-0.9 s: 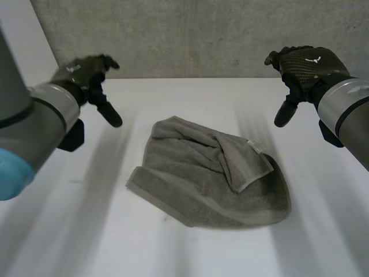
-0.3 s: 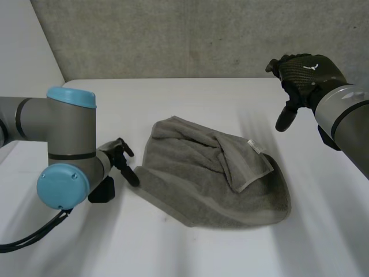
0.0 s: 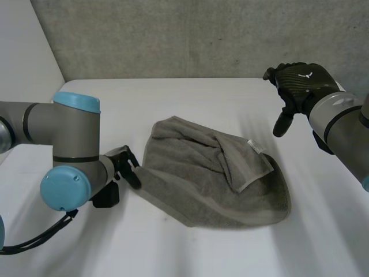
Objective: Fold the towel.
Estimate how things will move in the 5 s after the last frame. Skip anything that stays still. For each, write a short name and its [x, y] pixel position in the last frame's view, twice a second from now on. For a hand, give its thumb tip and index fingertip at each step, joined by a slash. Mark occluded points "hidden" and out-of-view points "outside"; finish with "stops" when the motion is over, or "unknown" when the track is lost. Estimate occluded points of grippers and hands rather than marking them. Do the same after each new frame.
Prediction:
gray towel: [210, 175] [210, 175] [211, 175] [215, 172] [208, 134] [229, 184] [227, 182] [226, 181] [210, 122] [207, 127] [207, 133]
left robot hand: [138, 186]/[137, 166] [138, 183]/[138, 165] [145, 185]/[143, 162] [145, 173]/[145, 152] [115, 93]/[114, 70] [108, 189]/[118, 170] [106, 166]/[115, 145] [106, 162]/[115, 140] [106, 73]/[111, 52] [106, 119]/[111, 102] [101, 147]/[106, 131]
right robot hand: [277, 134]/[265, 78] [263, 145]/[249, 101] [246, 152]/[236, 114] [241, 131]/[234, 115] [278, 73]/[269, 61] [284, 207]/[284, 192] [270, 152]/[250, 116] [234, 167]/[221, 144] [259, 65]/[254, 48] [259, 126]/[246, 109] [267, 168]/[253, 145]

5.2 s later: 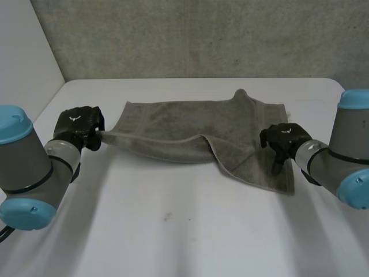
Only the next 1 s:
right robot hand: [275, 173]/[264, 145] [287, 192]/[273, 165] [280, 192]/[270, 168]

